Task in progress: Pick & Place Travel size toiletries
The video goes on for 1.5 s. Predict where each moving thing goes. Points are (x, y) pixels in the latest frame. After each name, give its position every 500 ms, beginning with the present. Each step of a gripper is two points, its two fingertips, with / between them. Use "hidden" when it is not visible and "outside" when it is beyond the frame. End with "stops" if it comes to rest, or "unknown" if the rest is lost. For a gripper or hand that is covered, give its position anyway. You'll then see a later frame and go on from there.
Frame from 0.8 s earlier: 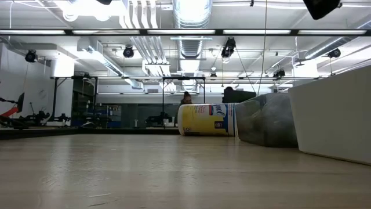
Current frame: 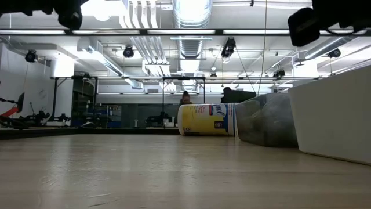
robot's left gripper: outside (82, 17)/(74, 10) (84, 44)/(77, 39) (85, 45)/(78, 41)
robot's right gripper: outside (312, 10)/(303, 15) (324, 24)/(308, 31) (311, 35)/(296, 41)

